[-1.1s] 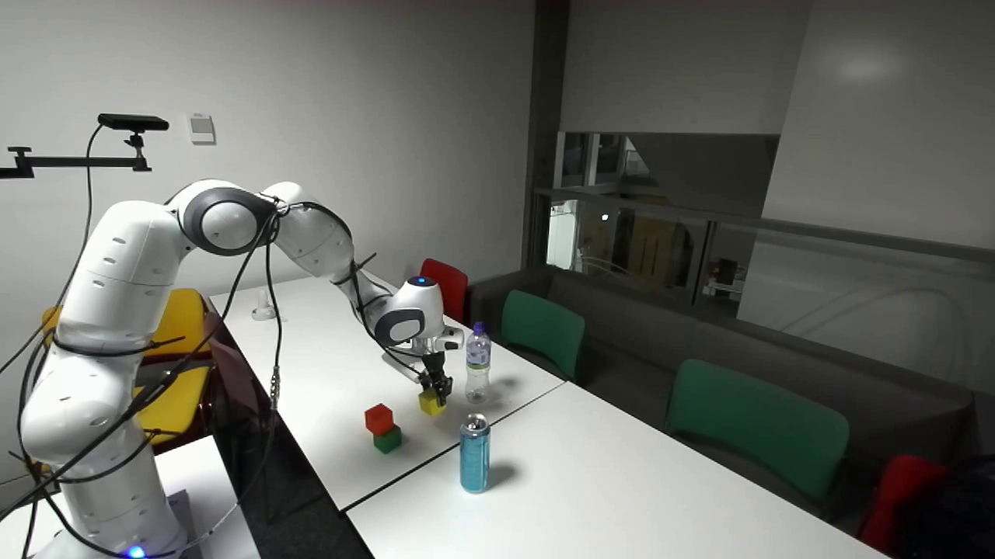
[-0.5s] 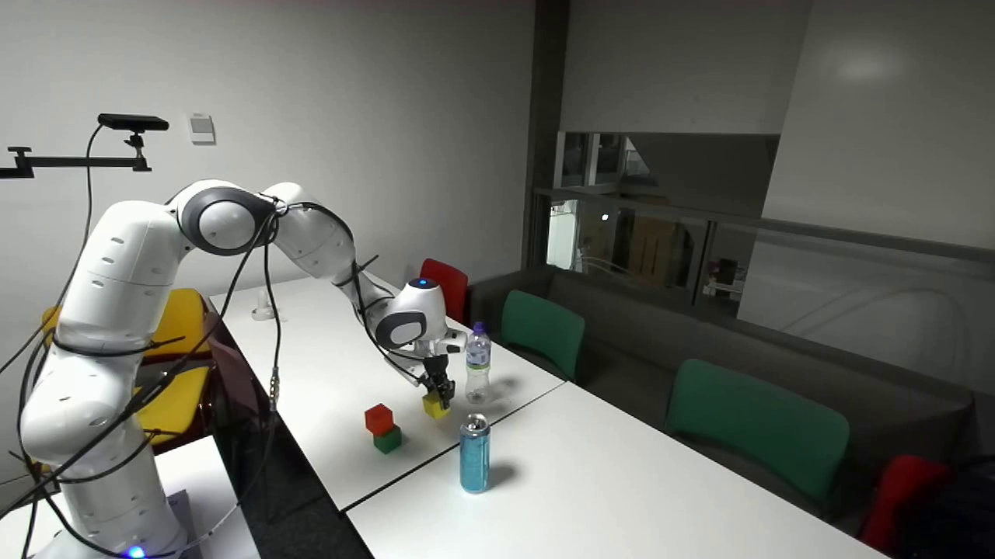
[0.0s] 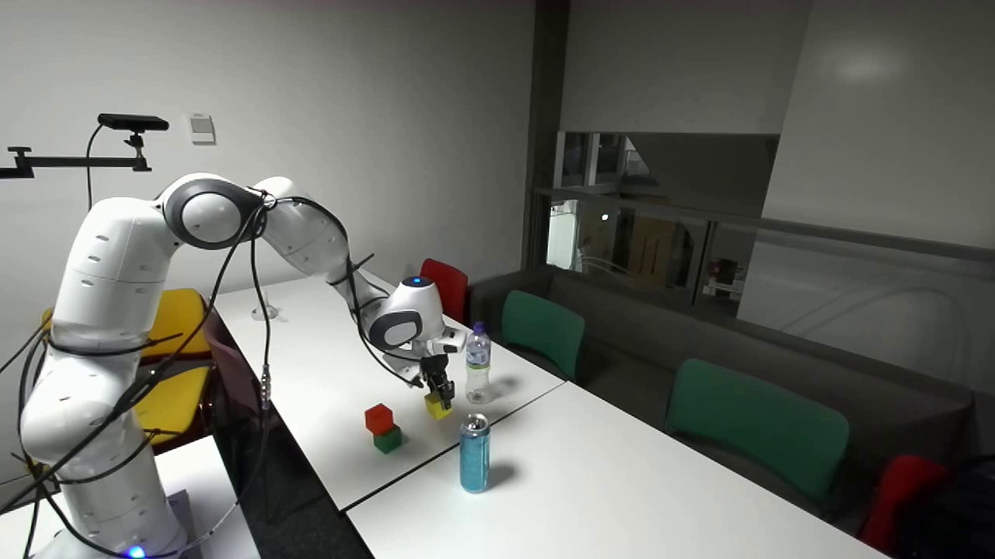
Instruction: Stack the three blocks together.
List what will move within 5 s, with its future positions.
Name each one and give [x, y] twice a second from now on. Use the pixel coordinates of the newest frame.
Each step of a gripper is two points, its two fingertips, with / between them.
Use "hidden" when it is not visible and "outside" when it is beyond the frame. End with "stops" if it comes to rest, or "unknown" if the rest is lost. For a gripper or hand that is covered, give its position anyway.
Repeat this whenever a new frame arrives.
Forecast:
yellow block: [437, 405] [430, 404] [417, 410] [401, 403] [386, 396] [371, 390] [370, 391] [371, 392] [371, 394] [372, 399] [372, 402]
gripper: [447, 408]/[437, 398] [440, 408]/[430, 398] [428, 413]/[417, 404] [420, 393]/[408, 385] [397, 385]/[382, 378] [384, 392]/[369, 384] [383, 394]/[368, 386] [383, 395]/[368, 387] [384, 395]/[369, 387] [384, 402]/[369, 394] [384, 406]/[369, 397]

